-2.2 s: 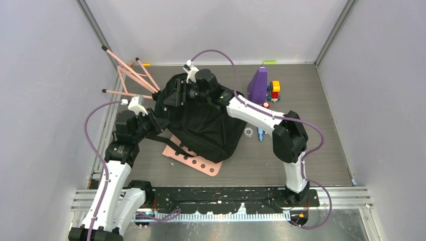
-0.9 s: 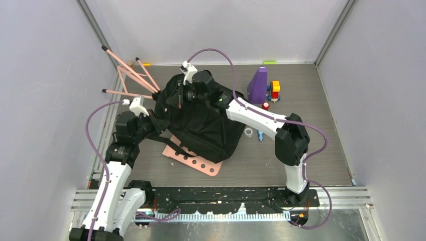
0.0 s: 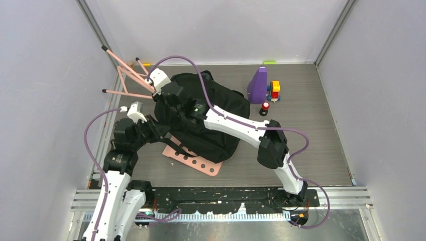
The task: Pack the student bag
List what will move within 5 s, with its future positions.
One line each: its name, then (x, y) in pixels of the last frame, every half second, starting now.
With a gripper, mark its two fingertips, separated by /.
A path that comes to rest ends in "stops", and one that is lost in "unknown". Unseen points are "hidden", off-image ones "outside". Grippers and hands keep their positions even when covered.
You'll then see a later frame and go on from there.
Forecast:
robot's left gripper: (167, 127)/(170, 126) (151, 108)/(163, 104) (164, 93)/(177, 93) (174, 95)/(188, 98) (172, 98)/(181, 100) (167, 88)/(167, 88) (173, 101)/(187, 105) (175, 106)/(190, 113) (174, 100)/(183, 105) (163, 96)/(163, 96) (152, 96)/(171, 93)
robot's right gripper: (166, 91)/(166, 91) (184, 98)/(184, 98) (188, 117)/(188, 117) (188, 118)/(188, 118) (188, 117)/(188, 117) (190, 117)/(190, 117) (193, 118)/(193, 118) (193, 119)/(193, 119) (192, 118)/(192, 118) (188, 119)/(188, 119) (184, 115)/(184, 115)

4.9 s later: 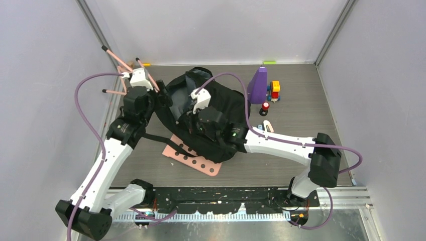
robot's left gripper: (152, 96)/(170, 92) (158, 119)/(173, 119) (176, 121)/(178, 121) (174, 126)/(175, 126) (169, 130)/(176, 129) (167, 95)/(182, 95) (176, 94)/(176, 94) (163, 98)/(164, 98) (157, 95)/(170, 94) (183, 70)/(197, 74) (191, 76)/(192, 76)
robot's right gripper: (185, 116)/(185, 116) (172, 103)/(172, 103) (169, 98)/(169, 98) (171, 81)/(171, 81) (183, 68)/(183, 68) (187, 69)/(187, 69) (189, 70)/(189, 70) (200, 63)/(200, 63) (216, 67)/(216, 67) stops

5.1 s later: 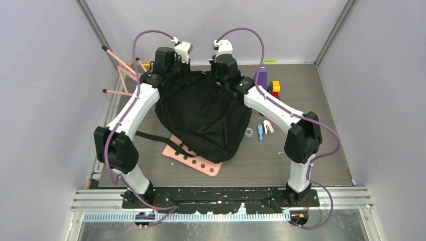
robot's left gripper: (190, 75)/(190, 75) (178, 72)/(179, 72) (159, 68)/(176, 69) (159, 110)/(178, 109) (165, 135)/(180, 132) (170, 129)/(181, 125) (173, 128)/(178, 126) (173, 127)/(174, 127) (170, 129)/(171, 129) (158, 112)/(174, 113) (200, 106)/(217, 114)
robot's right gripper: (215, 68)/(215, 68) (224, 77)/(224, 77) (223, 78)/(235, 75) (208, 123)/(215, 117) (204, 133)/(209, 127) (207, 130)/(213, 123) (206, 125)/(210, 121) (207, 124)/(207, 124) (230, 95)/(230, 95) (236, 89)/(247, 86) (244, 93)/(257, 92)

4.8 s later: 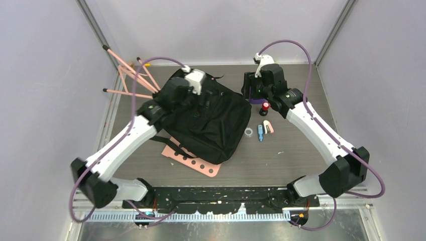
small blue pen-like item: (260, 133) (260, 133) (260, 133) (260, 133) (260, 133) (260, 133) (260, 133) (259, 133) (257, 125) (225, 116) (212, 110)
robot's left gripper: (193, 101)/(210, 108) (196, 106)/(208, 111) (196, 108)/(197, 108) (197, 109)/(197, 109) (196, 107)/(196, 107) (188, 106)/(203, 108) (170, 99)/(190, 103) (163, 105)/(182, 108) (160, 104)/(181, 107) (158, 104)/(179, 107) (157, 104)/(177, 107)
robot's right gripper: (243, 90)/(255, 89) (241, 101)/(253, 100) (214, 108)/(227, 107) (223, 107)/(228, 106) (231, 101)/(231, 101) (240, 100)/(256, 101) (258, 131)/(271, 133) (257, 133)/(263, 134) (257, 126)/(261, 126) (220, 116)/(224, 117) (208, 109)/(212, 110)

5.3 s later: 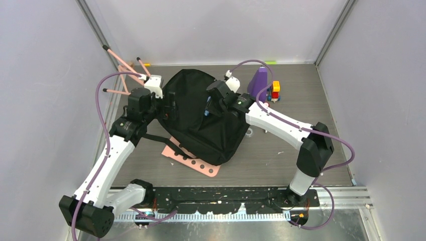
pink and white stapler: (268, 127) hidden hidden hidden (268, 127) (268, 127) (267, 124) (252, 117) (218, 110) hidden hidden
robot's left gripper: (156, 104)/(177, 107) (156, 104)/(177, 107) (156, 104)/(177, 107) (156, 104)/(177, 107) (161, 105)/(180, 109) (172, 106)/(189, 113) (178, 108)/(194, 116) (192, 114)/(208, 118) (200, 117)/(203, 118) (200, 115)/(201, 115) (199, 113)/(199, 113)
robot's right gripper: (207, 107)/(211, 108) (209, 107)/(213, 110) (207, 103)/(217, 109) (214, 99)/(230, 103) (266, 116)/(283, 121) (259, 127)/(275, 128) (263, 128)/(269, 128) (248, 114)/(255, 114) (215, 113)/(221, 114) (205, 107)/(211, 108) (204, 107)/(214, 110)

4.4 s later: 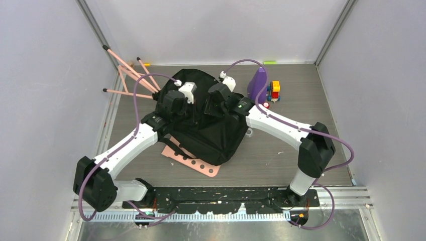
robot's right gripper: (205, 108)/(211, 109) (203, 107)/(211, 110) (210, 104)/(227, 108) (235, 92)/(255, 95) (258, 103)/(275, 106) (262, 105)/(269, 107) (265, 104)/(273, 105) (241, 96)/(249, 96) (217, 114)/(225, 112) (210, 114)/(218, 112) (207, 108)/(214, 105)

